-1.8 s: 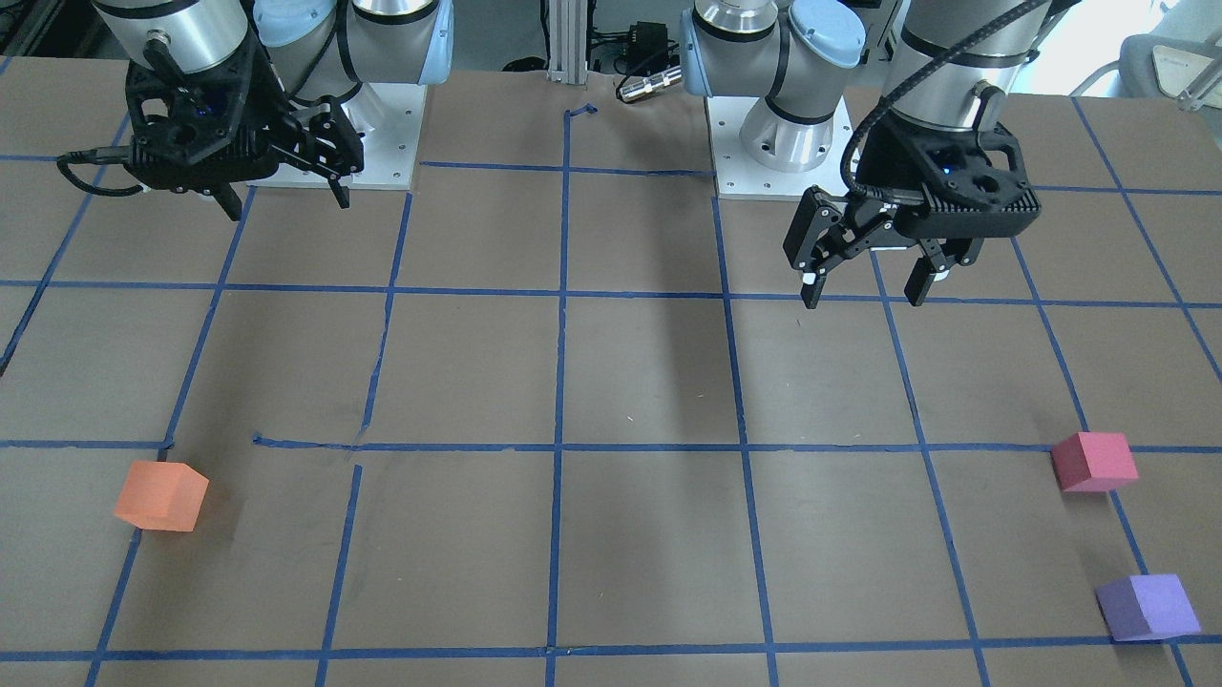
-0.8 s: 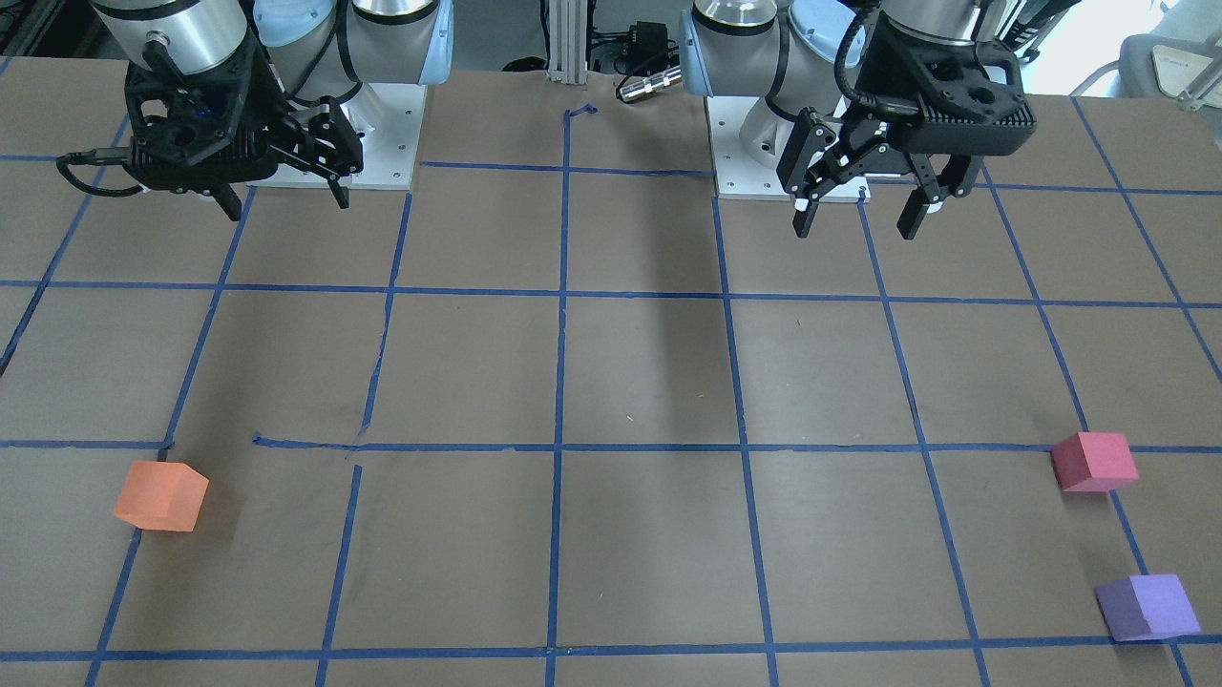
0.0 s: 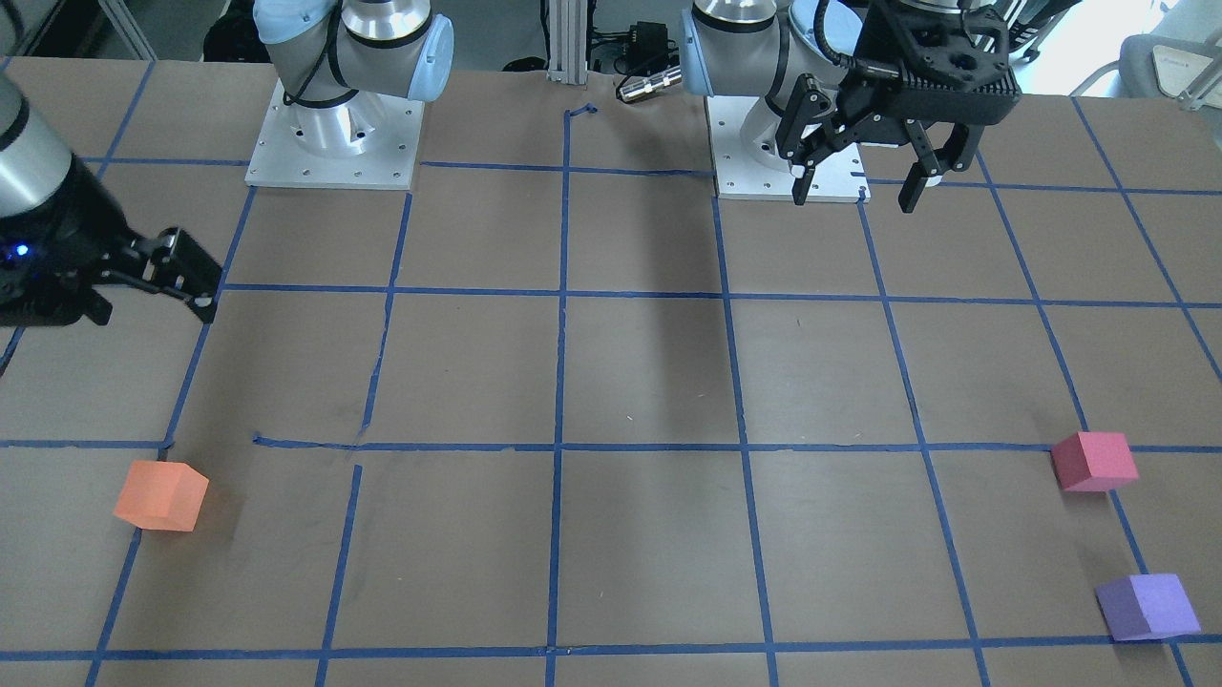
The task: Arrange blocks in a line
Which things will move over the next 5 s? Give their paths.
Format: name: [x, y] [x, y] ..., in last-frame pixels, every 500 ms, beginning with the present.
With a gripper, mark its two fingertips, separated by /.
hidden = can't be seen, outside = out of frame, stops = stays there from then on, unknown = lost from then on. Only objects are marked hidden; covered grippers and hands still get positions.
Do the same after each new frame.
orange block: [162, 496] [162, 496] [164, 496] [186, 497] [208, 497] [240, 498] [393, 496] [546, 494] [571, 492] [577, 488] [580, 487]
robot's left gripper: [899, 210]/[802, 203] [896, 205]/[801, 198] [888, 216]/[794, 209] [878, 224]/[786, 216] [878, 215]/[786, 207] [877, 220]/[785, 212] [882, 221]/[789, 213] [887, 221]/[793, 213] stops
robot's right gripper: [211, 313]/[113, 315] [172, 465]/[86, 462] [183, 505]/[101, 502] [198, 502]/[125, 499] [192, 493]/[145, 492] [276, 485]/[225, 489] [446, 481]/[397, 482] [576, 489]/[529, 488] [600, 481]/[555, 481] stops

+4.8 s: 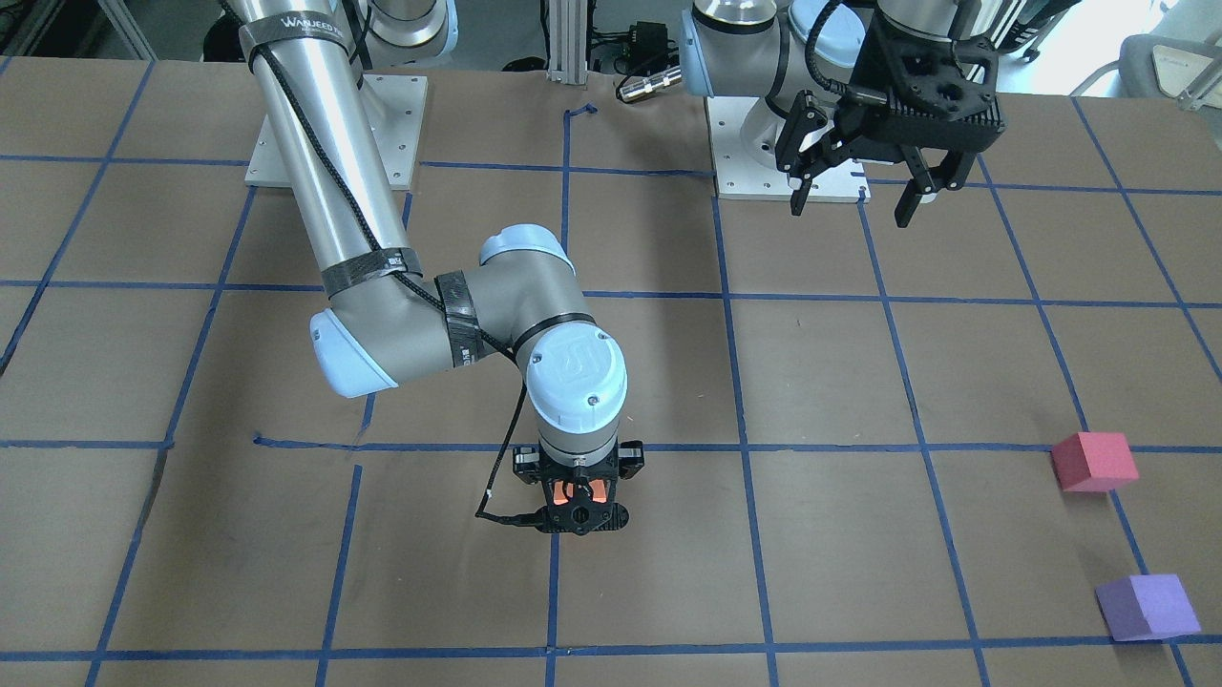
robot's left gripper: [893, 223]/[799, 212] [917, 226]/[819, 217] [938, 245]/[838, 237] [891, 249]/[791, 239] [885, 265]/[784, 258] [794, 387]/[699, 382] [653, 459]/[567, 456] [635, 499]/[555, 497] [635, 507]/[557, 506] [623, 500]/[546, 498] [619, 486]/[546, 483]
robot's right gripper: [601, 477]/[558, 479] [603, 477]/[560, 479] [606, 476]/[555, 479] [600, 470]/[524, 473] [425, 406]/[334, 411] [283, 270]/[176, 278] [284, 235]/[175, 240] [301, 231]/[193, 232] [309, 209]/[204, 209] stops

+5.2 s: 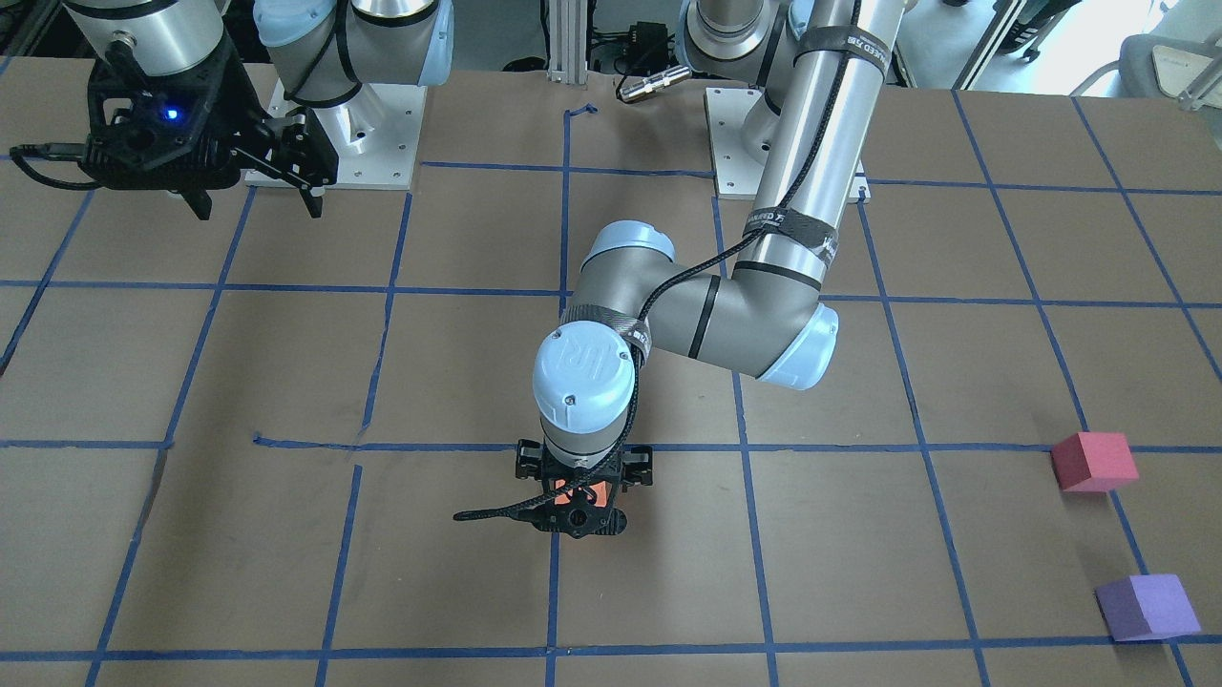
orange block: [580, 487] [621, 501] [662, 516] [702, 530] [825, 528] [949, 525] [1073, 523] [1140, 518] [1137, 521] [1125, 525] [1118, 528]
robot's left gripper: [620, 482]/[548, 478] [618, 477]/[554, 475] [609, 491]/[571, 491] [740, 511]/[700, 518] [906, 501]/[866, 507] [1045, 503]/[1004, 501] [1118, 519]/[1078, 515] [1160, 507]/[1122, 504] [1144, 507]/[1109, 505] [1132, 515]/[1097, 513] [1131, 521]/[1096, 518]

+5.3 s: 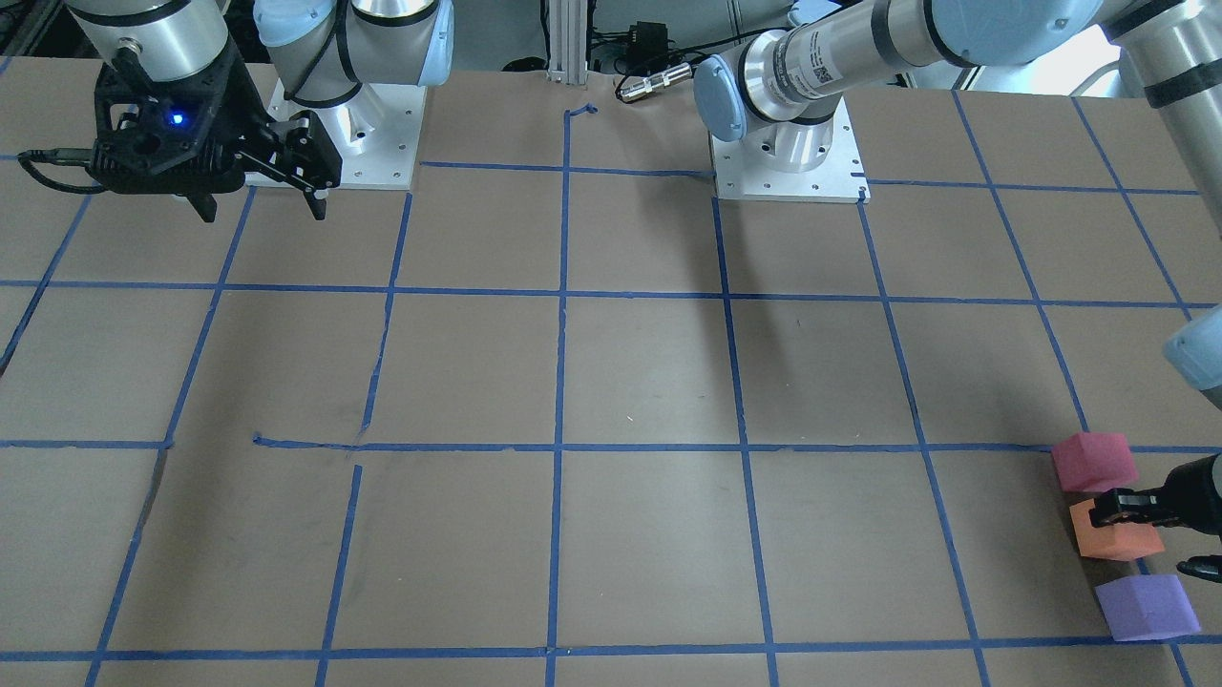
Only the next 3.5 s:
robot's left gripper: [1128, 521]/[1093, 519] [1122, 514]/[1088, 512] [1132, 517]/[1098, 515] [1135, 524]/[1099, 522] [1169, 526]/[1095, 523] [1162, 453]/[1084, 445] [1073, 324]/[988, 325] [884, 255]/[791, 261]

